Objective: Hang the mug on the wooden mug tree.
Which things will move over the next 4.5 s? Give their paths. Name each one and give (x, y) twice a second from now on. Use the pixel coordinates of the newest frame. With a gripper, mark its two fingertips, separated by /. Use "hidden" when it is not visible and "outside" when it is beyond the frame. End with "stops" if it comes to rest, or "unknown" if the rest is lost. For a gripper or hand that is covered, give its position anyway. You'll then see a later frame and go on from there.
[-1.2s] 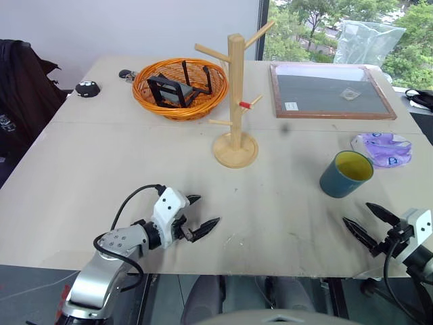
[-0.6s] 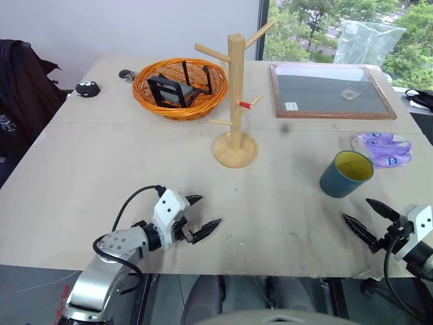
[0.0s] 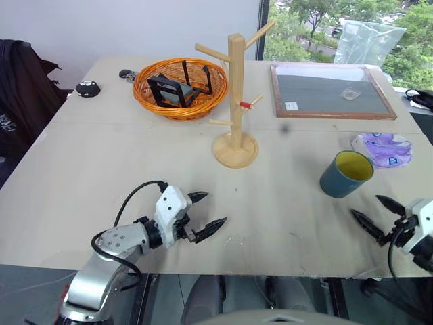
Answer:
teal mug with yellow interior: (346, 174) (344, 174) (340, 175) (339, 172) (289, 148) (264, 137) (252, 132) (241, 126) (231, 126) (238, 128)
left gripper: (208, 193)/(227, 218) (237, 175)/(254, 208) (234, 168)/(252, 201) (231, 165)/(249, 197) (209, 149)/(230, 175) (196, 143)/(219, 165) (185, 137)/(209, 160) (178, 132)/(202, 156) stops
right gripper: (375, 196)/(350, 209) (382, 165)/(359, 174) (358, 168)/(351, 173) (353, 170)/(348, 174) (300, 135)/(298, 141) (273, 119)/(271, 125) (259, 114)/(258, 120) (247, 109)/(246, 115) (248, 100)/(242, 119) (272, 108)/(260, 135)

